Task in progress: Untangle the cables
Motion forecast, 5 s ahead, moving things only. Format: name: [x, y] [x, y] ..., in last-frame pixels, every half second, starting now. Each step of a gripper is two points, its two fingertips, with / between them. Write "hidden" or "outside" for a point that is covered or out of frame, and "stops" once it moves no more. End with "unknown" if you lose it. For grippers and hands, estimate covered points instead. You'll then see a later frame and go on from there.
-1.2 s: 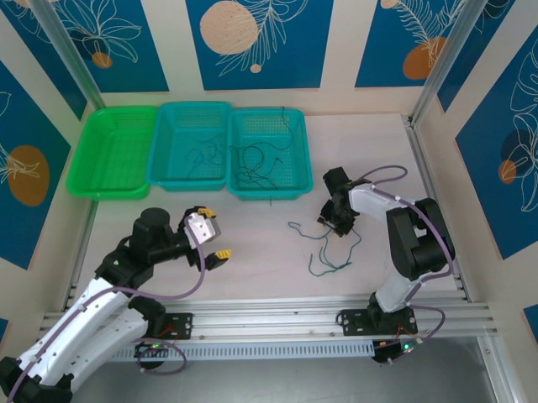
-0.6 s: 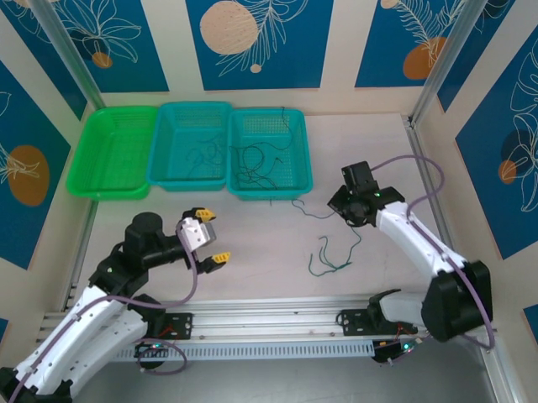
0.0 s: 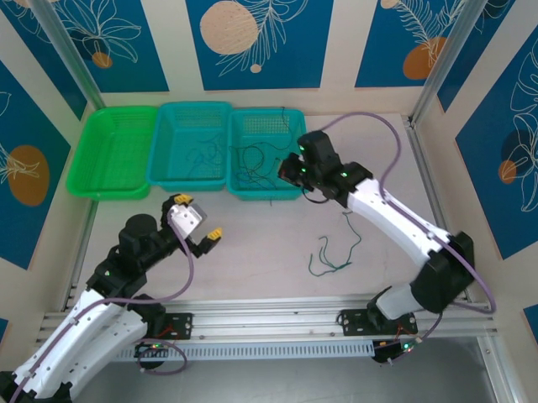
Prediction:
thin blue cable: [264, 175] [206, 158] stops
short green cable: [327, 260] [327, 260] [327, 260] [327, 260] [327, 260] [327, 260] [325, 260] [322, 254] [279, 233] [221, 207] [133, 169]
long green cable: [350, 235] [350, 235] [350, 235] [350, 235] [350, 235] [350, 235] [350, 235] [348, 231] [352, 223] [358, 215] [331, 223]
robot's left gripper: [194, 200]/[219, 227] [156, 192]/[191, 204] [156, 192]/[190, 204] [192, 197]/[217, 220] [254, 220]/[274, 228] [312, 243]/[332, 246] [328, 250]/[328, 250] [330, 242]/[330, 242] [277, 228]/[277, 228] [213, 197]/[213, 197] [137, 139]/[137, 139]
robot's right gripper: [283, 169]/[283, 170] [231, 143]/[232, 143] [206, 139]/[222, 140] [290, 167]/[310, 169] [365, 217]/[380, 233] [350, 226]/[364, 241] [350, 224]/[366, 241] [342, 232]/[352, 240] [364, 228]/[365, 229] [367, 220]/[367, 221] [332, 229]/[333, 229]

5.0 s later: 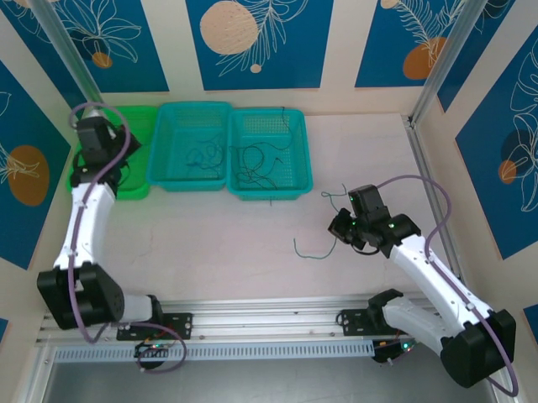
short green cable: [127, 166] [120, 175] stops
long green cable: [329, 223] [333, 221] [324, 209] [314, 197] [291, 176] [246, 143] [201, 109] [163, 126] [128, 155] stops
robot's left gripper: [128, 137]/[128, 137] [105, 149]/[113, 137] [180, 123]/[191, 116] [282, 203]/[291, 213] [312, 233]/[320, 242] [305, 225]/[305, 225] [230, 162]/[230, 162] [153, 135]/[153, 135] [127, 143]/[146, 138] [173, 166]/[195, 167] [161, 207]/[193, 210]
robot's right gripper: [333, 228]/[334, 228] [338, 225]/[339, 225] [324, 207]/[325, 208] [312, 196]/[313, 197] [313, 197]/[314, 197] [313, 194]/[323, 198] [314, 200]/[325, 203] [313, 203]/[324, 205] [325, 206]/[339, 208] [343, 196]/[367, 203] [348, 197]/[377, 203]

